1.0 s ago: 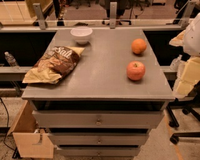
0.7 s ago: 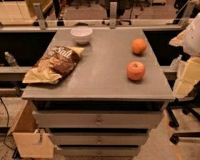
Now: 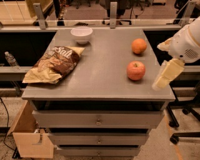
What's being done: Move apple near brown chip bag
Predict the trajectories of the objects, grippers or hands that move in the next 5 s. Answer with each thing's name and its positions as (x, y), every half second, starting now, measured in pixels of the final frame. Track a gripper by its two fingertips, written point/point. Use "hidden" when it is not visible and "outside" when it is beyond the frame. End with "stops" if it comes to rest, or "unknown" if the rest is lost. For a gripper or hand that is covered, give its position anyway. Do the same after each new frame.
red apple: (136, 71) (136, 71) (136, 71) (136, 71) (135, 71) (135, 70) (134, 65) (123, 61) (101, 55) (83, 57) (76, 59)
robot gripper: (155, 88)/(158, 47) (145, 85)/(153, 51) (140, 84)/(150, 54) (134, 84)/(142, 57) (131, 80)/(135, 60) (129, 75)/(132, 61) (129, 72)/(132, 56) (118, 67)/(121, 52) (96, 61)/(98, 46) (79, 62)/(80, 49) (72, 64)/(73, 51)

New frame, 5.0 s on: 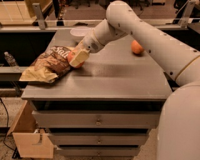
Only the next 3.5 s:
robot gripper: (72, 64)/(73, 51) (73, 64)/(75, 50) (72, 64)/(75, 50) (72, 64)/(74, 50) (71, 64)/(73, 51) (72, 71)/(78, 43) (79, 69)/(85, 39) (86, 67)/(91, 35)

